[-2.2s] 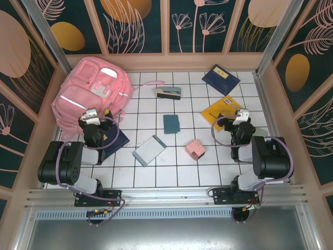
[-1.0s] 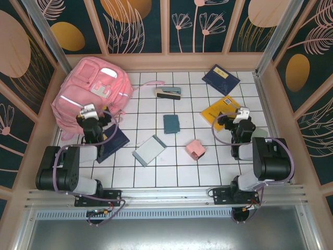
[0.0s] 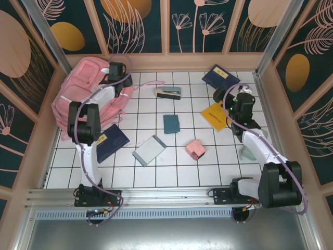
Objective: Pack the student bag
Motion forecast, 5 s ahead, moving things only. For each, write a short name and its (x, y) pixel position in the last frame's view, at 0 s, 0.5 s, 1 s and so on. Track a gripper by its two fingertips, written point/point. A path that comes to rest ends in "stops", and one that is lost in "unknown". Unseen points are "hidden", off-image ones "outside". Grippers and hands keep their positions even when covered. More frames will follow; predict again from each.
pink backpack: (92, 95) (96, 95) (127, 94) (129, 94) (129, 94) (127, 93) (127, 93) (126, 93) (124, 92) (122, 91) (121, 91)
blue and cream stapler: (168, 93) (168, 93) (184, 94) stops
navy notebook with yellow label: (107, 143) (107, 143) (113, 146) stops
robot's left gripper: (116, 81)/(126, 79) (128, 87)/(136, 86) (160, 93)/(169, 93) (142, 102)/(152, 100) (138, 123)/(145, 121) (141, 123)/(148, 122) (150, 122)/(156, 121) (142, 119)/(145, 118) (137, 122)/(141, 121) (127, 119)/(131, 118) (126, 120)/(130, 119)
robot's right gripper: (220, 90)/(234, 99) (212, 92)/(227, 99) (201, 92)/(217, 98) (177, 101)/(187, 104) (162, 106)/(167, 110) (156, 105)/(161, 109) (156, 106)/(160, 108) (156, 106)/(160, 109) (154, 109)/(154, 109) (150, 103)/(150, 103) (151, 108)/(151, 108)

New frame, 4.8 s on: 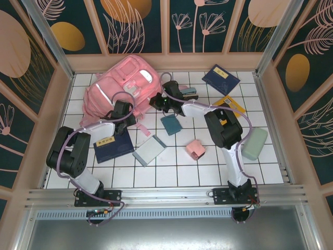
pink backpack: (122, 91) (120, 91) (120, 91) (120, 91) (121, 91) (126, 91) (130, 92) (134, 94) (136, 94) (139, 92) (147, 89)
robot's left gripper: (127, 119)/(130, 118) (128, 119)/(132, 118) (135, 122)/(139, 121) (137, 122)/(139, 121) (135, 120)/(136, 120) (119, 123)/(119, 123) (127, 122)/(127, 121) (143, 122)/(143, 122) (144, 123)/(144, 122) (131, 121)/(131, 120) (122, 119)/(122, 119)
robot's right gripper: (150, 103)/(150, 103) (150, 107)/(150, 107) (150, 107)/(150, 107) (150, 107)/(150, 107) (151, 107)/(152, 108) (157, 103)/(157, 103) (159, 91)/(166, 95) (154, 105)/(162, 110) (150, 113)/(152, 115) (160, 107)/(160, 107) (171, 94)/(171, 94)

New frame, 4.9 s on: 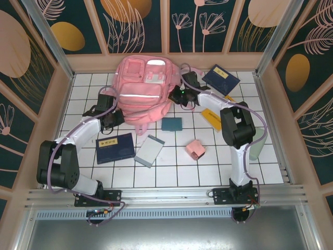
pink backpack: (146, 89) (151, 91) (153, 91) (155, 92) (157, 93) (164, 91) (149, 90) (139, 94) (135, 95) stops
blue and cream stapler: hidden (187, 95) (188, 95) (189, 95) hidden hidden (196, 93) stops
robot's left gripper: (119, 120)/(120, 119) (144, 116)/(145, 116) (160, 119)/(160, 119) (160, 120)/(161, 120) (147, 119)/(147, 119) (131, 106)/(132, 106) (117, 105)/(117, 105) (104, 116)/(112, 113) (113, 108)/(125, 104) (140, 105)/(151, 102) (162, 105)/(173, 104)
robot's right gripper: (170, 98)/(170, 98) (178, 77)/(186, 82) (176, 104)/(185, 111) (172, 117)/(175, 119) (181, 113)/(181, 113) (190, 110)/(190, 110) (178, 103)/(178, 103) (170, 107)/(171, 107) (170, 100)/(181, 103) (197, 102)/(212, 109) (212, 99)/(223, 107)

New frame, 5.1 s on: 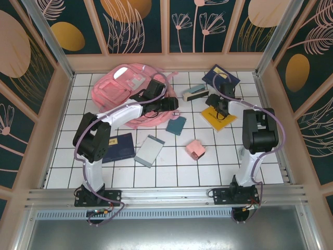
yellow book: (223, 113) (219, 115) (216, 118) (212, 120) (211, 119) stops
robot's left gripper: (164, 106)/(175, 104) (171, 106)/(181, 105) (188, 110)/(197, 110) (192, 118)/(201, 118) (193, 118)/(200, 117) (200, 115)/(205, 113) (194, 112)/(200, 111) (188, 115)/(194, 114) (194, 126)/(200, 126) (193, 112)/(199, 111) (192, 116)/(199, 116)
robot's right gripper: (210, 102)/(221, 109) (197, 112)/(209, 117) (211, 115)/(222, 123) (212, 126)/(220, 133) (211, 124)/(218, 130) (211, 123)/(218, 129) (214, 121)/(220, 126) (218, 122)/(223, 127) (221, 118)/(226, 122) (221, 119)/(227, 124) (217, 118)/(222, 123)

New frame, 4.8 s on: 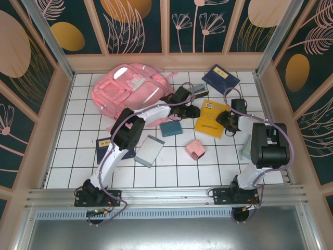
yellow book: (212, 119) (208, 117) (210, 116) (210, 114) (209, 114) (207, 114) (207, 110) (207, 105) (208, 100) (203, 99) (199, 97)
robot's left gripper: (192, 116)/(198, 115) (193, 117)/(199, 116) (195, 112)/(199, 109) (198, 110)/(202, 106) (198, 111)/(201, 107) (201, 117)/(205, 113) (201, 115)/(203, 113) (205, 101)/(205, 99) (200, 105)/(202, 102) (161, 94)/(170, 93) (149, 104)/(158, 106)
robot's right gripper: (219, 120)/(225, 124) (214, 117)/(219, 121) (214, 117)/(219, 121) (213, 117)/(219, 121) (213, 117)/(218, 121) (211, 116)/(216, 120) (215, 105)/(223, 115) (215, 98)/(216, 106) (215, 100)/(215, 101) (208, 101)/(209, 102) (206, 99)/(207, 100)

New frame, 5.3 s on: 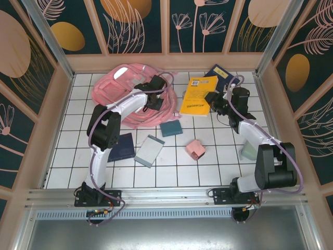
pink backpack: (135, 95) (135, 94) (140, 92) (141, 91) (142, 91) (142, 91) (141, 91) (140, 91) (139, 92) (139, 92) (136, 93)
yellow book: (198, 96) (191, 95) (177, 94) (157, 88) (144, 85) hidden hidden (135, 87) hidden hidden hidden
robot's left gripper: (152, 105)/(153, 105) (151, 97)/(152, 97) (143, 74)/(143, 74) (137, 69)/(137, 69) (140, 70)/(141, 70) (140, 70)/(141, 70) (135, 71)/(136, 71) (137, 73)/(137, 73) (139, 75)/(139, 75) (138, 76)/(138, 76) (135, 79)/(136, 78)
robot's right gripper: (205, 96)/(205, 97) (198, 95)/(199, 96) (183, 94)/(184, 95) (162, 85)/(163, 87) (140, 85)/(141, 86) (135, 84)/(137, 89) (143, 81)/(149, 89) (147, 83)/(151, 88) (147, 91)/(149, 93) (137, 88)/(140, 91) (152, 89)/(157, 93)

